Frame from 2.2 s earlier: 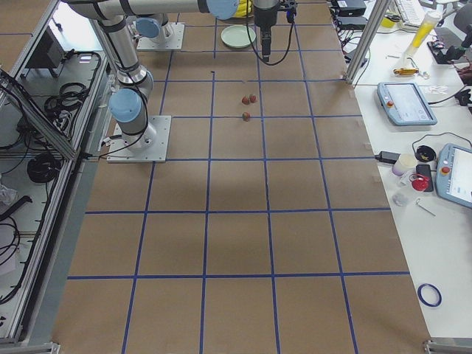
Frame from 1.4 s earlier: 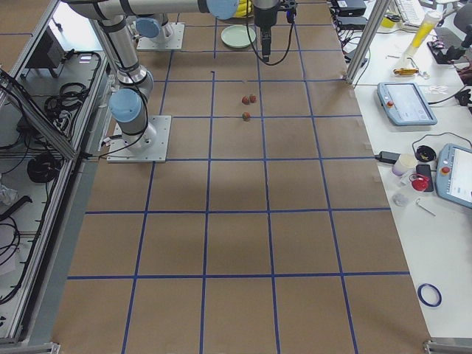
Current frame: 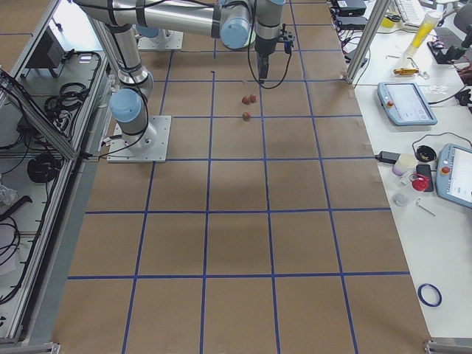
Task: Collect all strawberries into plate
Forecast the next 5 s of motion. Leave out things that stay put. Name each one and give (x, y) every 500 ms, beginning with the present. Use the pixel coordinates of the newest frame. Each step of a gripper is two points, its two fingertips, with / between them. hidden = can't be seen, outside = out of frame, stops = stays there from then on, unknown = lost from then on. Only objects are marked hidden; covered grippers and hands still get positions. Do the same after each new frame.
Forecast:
red strawberry: (246, 117) (246, 117) (246, 117) (246, 117) (253, 112) (249, 88) (242, 73) (235, 74) hidden hidden hidden
robot's right gripper: (260, 68)/(261, 83) (247, 98)/(248, 112) (243, 108)/(243, 122) (247, 113)/(247, 120) (252, 111)/(252, 116) (257, 81)/(257, 86) (238, 69)/(237, 74) (232, 70)/(231, 76) (242, 70)/(241, 82) (252, 85)/(252, 97) (252, 91)/(252, 102)

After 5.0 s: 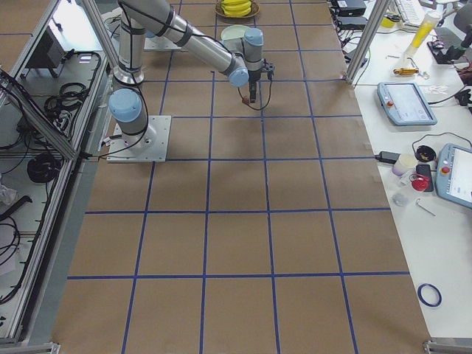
red strawberry: (252, 98) (254, 93) (256, 89) (254, 83) (251, 76) (249, 72) hidden hidden hidden hidden (249, 72)
red strawberry: (246, 100) (246, 100) (246, 100) (246, 100) (246, 100) (246, 100) (246, 100) (246, 100) (246, 99) (246, 94) (238, 66)
robot's right gripper: (252, 90)/(252, 102) (253, 95)/(253, 103) (257, 90)/(257, 95) (250, 69)/(249, 74) (249, 67)/(248, 72) (249, 64)/(248, 77) (248, 85)/(249, 98) (245, 93)/(245, 104) (244, 99)/(244, 103) (252, 81)/(252, 85) (237, 60)/(236, 65)

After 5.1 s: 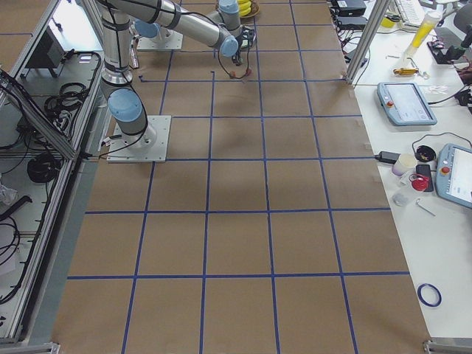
red strawberry: (236, 60) (236, 60) (236, 60) (236, 60) (236, 60) (236, 60) (236, 60) (236, 60) (236, 60) (238, 57) (242, 50)
robot's left gripper: outside outside outside outside outside outside (242, 7)/(242, 17) (235, 39)/(236, 49) (234, 51)/(234, 61) (235, 56)/(235, 63) (241, 51)/(241, 55)
robot's right gripper: (235, 60)/(234, 64) (235, 58)/(234, 65) (239, 57)/(240, 70) (247, 53)/(249, 66) (249, 45)/(251, 60) (258, 44)/(260, 59) stops

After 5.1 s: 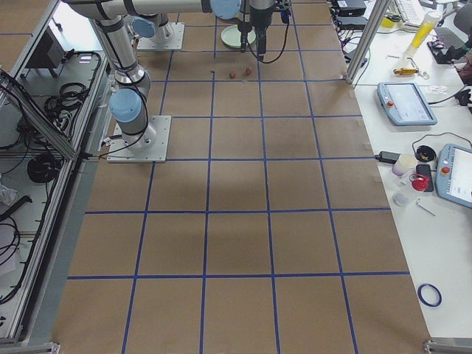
red strawberry: (249, 72) (249, 72) (249, 72) (249, 72) (249, 72) (247, 65) (244, 55) (240, 45) hidden hidden hidden
red strawberry: (243, 48) (237, 43) (230, 38) (227, 35) (227, 35) (227, 35) (227, 35) (227, 35) (227, 35) (227, 35) hidden
robot's left gripper: (241, 47)/(241, 51) (236, 32)/(236, 36) (239, 32)/(240, 42) (246, 51)/(251, 61) (245, 65)/(249, 73) (248, 63)/(250, 67) (244, 39)/(245, 43) (237, 32)/(238, 38) (239, 42)/(244, 52) (233, 62)/(239, 72) (227, 70)/(232, 78)

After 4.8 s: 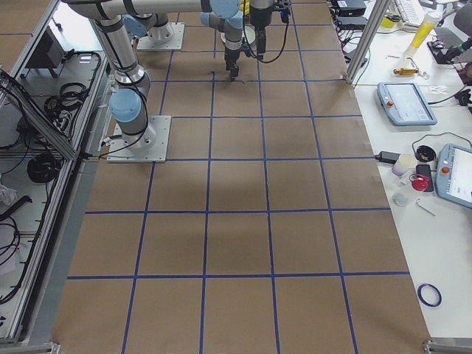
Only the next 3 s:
red strawberry: (232, 74) (237, 64) (242, 54) (238, 42) (235, 31) stops
robot's left gripper: (227, 68)/(232, 78) (231, 72)/(233, 76) (239, 51)/(240, 55) (238, 28)/(238, 31) (237, 20)/(237, 28) (244, 3)/(245, 13) outside

